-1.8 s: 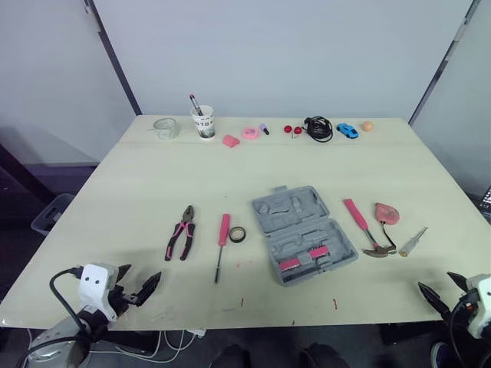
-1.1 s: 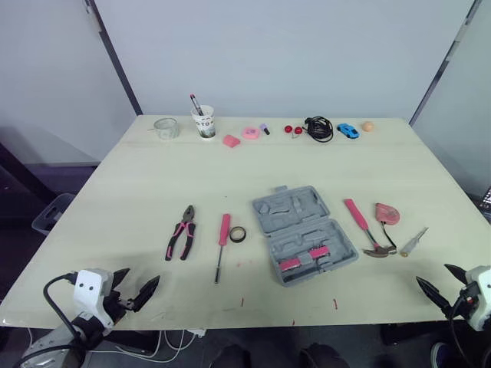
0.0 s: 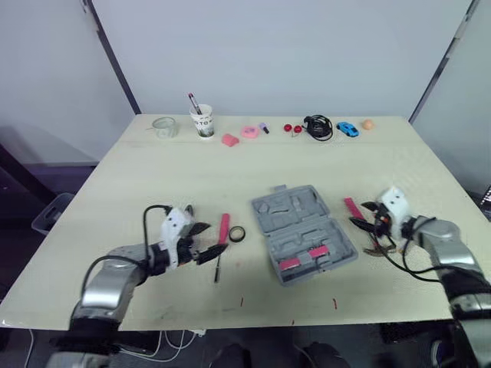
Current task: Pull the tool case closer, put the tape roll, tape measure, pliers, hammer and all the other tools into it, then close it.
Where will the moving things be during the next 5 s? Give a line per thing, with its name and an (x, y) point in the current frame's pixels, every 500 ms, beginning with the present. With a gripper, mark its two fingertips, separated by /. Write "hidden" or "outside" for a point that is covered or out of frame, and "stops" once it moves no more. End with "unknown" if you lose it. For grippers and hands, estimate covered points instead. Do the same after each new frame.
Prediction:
gray tool case: (304, 235) (303, 235) (301, 235) (298, 235) (297, 237) (296, 240) (293, 251) (290, 265) (287, 274) (286, 281) (285, 288)
left gripper: (211, 225)/(229, 244) (238, 236)/(244, 242) (249, 241)/(252, 243) (253, 243)/(256, 246) (255, 242)/(257, 245) (257, 240)/(258, 243) (254, 248)/(255, 251) (250, 259)/(250, 262) (247, 267)/(247, 269) (246, 273)/(246, 275) (245, 279)/(245, 281)
right gripper: (361, 204)/(349, 219) (338, 209)/(334, 214) (329, 211)/(327, 214) (327, 214)/(325, 216) (325, 220)/(324, 222) (324, 227)/(322, 229) (323, 240)/(322, 242) (321, 254)/(320, 256) (321, 264)/(320, 266) (321, 270)/(320, 272) (321, 276)/(320, 278)

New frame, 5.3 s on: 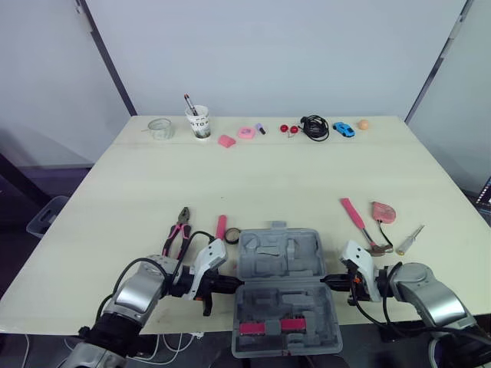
left gripper: (244, 282)/(244, 284) (246, 283)/(246, 285) (250, 282)/(250, 284) (250, 281)/(250, 284) (251, 281)/(251, 284) (252, 281)/(252, 284) (252, 281)/(252, 283) (252, 281)/(252, 283) (251, 282)/(251, 284) (249, 283)/(249, 285) (228, 279)/(229, 282)
right gripper: (321, 279)/(320, 281) (322, 280)/(321, 281) (325, 281)/(324, 282) (326, 281)/(326, 282) (327, 281)/(326, 282) (328, 281)/(327, 283) (328, 281)/(328, 283) (330, 281)/(329, 283) (337, 280)/(336, 282) (344, 279)/(343, 282) (358, 276)/(357, 278)

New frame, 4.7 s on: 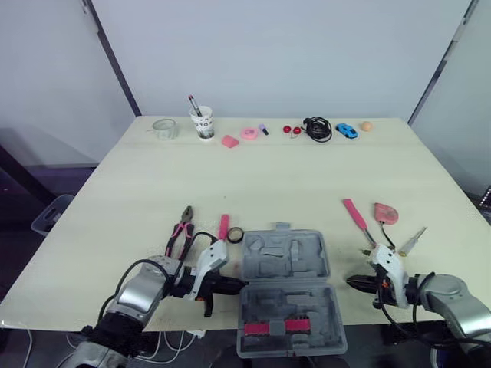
left gripper: (249, 283)/(249, 285) (215, 277)/(216, 279) (142, 267)/(155, 274) (129, 266)/(149, 278) (140, 253)/(157, 274) (180, 235)/(188, 265) (205, 236)/(213, 261) (227, 233)/(227, 254) (233, 234)/(229, 256) (236, 234)/(230, 256) (239, 230)/(234, 247)
right gripper: (347, 279)/(346, 281) (365, 274)/(364, 276) (418, 271)/(409, 278) (427, 264)/(411, 278) (414, 252)/(397, 274) (380, 238)/(369, 267) (366, 232)/(359, 264) (361, 228)/(354, 261) (361, 225)/(352, 258) stops

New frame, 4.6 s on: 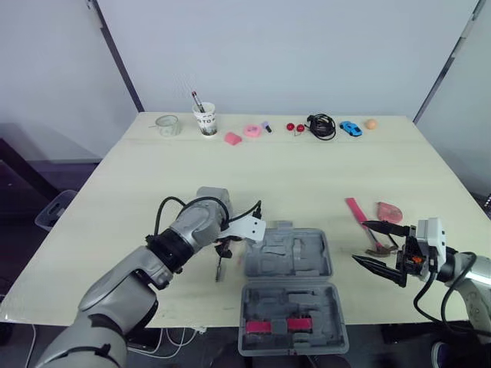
black tape roll: (237, 233) (238, 229) (240, 225) (244, 226) (251, 230) (257, 234) (258, 238) stops
left gripper: (236, 235)/(231, 256) (240, 229)/(234, 245) (243, 224)/(238, 234) (248, 224)/(244, 232) (255, 227)/(252, 238) (260, 231)/(258, 243) (261, 235)/(260, 248) (261, 235)/(259, 248) (260, 234)/(258, 247) (259, 234)/(257, 247) (260, 232)/(255, 257)
right gripper: (361, 222)/(351, 255) (358, 223)/(349, 257) (355, 223)/(348, 258) (353, 222)/(346, 258) (352, 221)/(344, 256) (351, 220)/(343, 256) (353, 222)/(344, 257) (354, 223)/(345, 258) (355, 223)/(346, 258) stops

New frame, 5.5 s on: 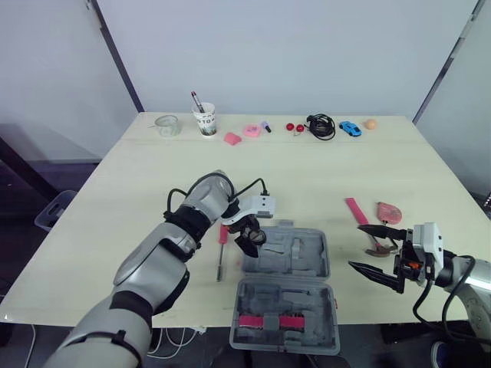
left gripper: (260, 229)/(257, 257) (267, 225)/(265, 251) (261, 231)/(264, 240) (259, 231)/(259, 234) (259, 224)/(262, 238) (259, 224)/(262, 237) (261, 230)/(263, 237) (255, 233)/(256, 238) (229, 227)/(232, 232) (204, 222)/(208, 227) (182, 229)/(191, 236)
right gripper: (357, 227)/(348, 262) (357, 228)/(348, 262) (359, 227)/(348, 261) (359, 226)/(347, 258) (360, 225)/(347, 257) (360, 223)/(346, 256) (360, 223)/(346, 255) (364, 222)/(349, 253) (374, 223)/(357, 250) (384, 223)/(364, 247) (399, 232)/(377, 252)

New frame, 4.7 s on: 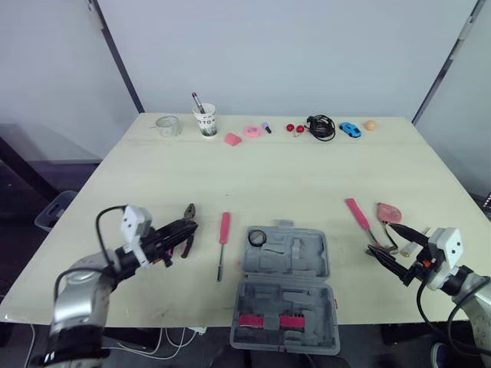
left gripper: (193, 220)/(198, 225) (174, 235)/(187, 243) (154, 250)/(176, 261) (162, 245)/(185, 263) (196, 223)/(214, 250) (227, 205)/(240, 238) (229, 203)/(243, 237) (231, 203)/(244, 236) (231, 202)/(245, 236) (234, 204)/(246, 238) (238, 206)/(249, 242)
right gripper: (387, 223)/(367, 245) (406, 238)/(384, 257) (425, 253)/(400, 269) (426, 245)/(398, 257) (404, 229)/(386, 238) (384, 221)/(377, 225) (384, 228)/(373, 230) (385, 230)/(370, 232) (381, 231)/(373, 232) (381, 230)/(376, 232) (384, 229)/(378, 232)

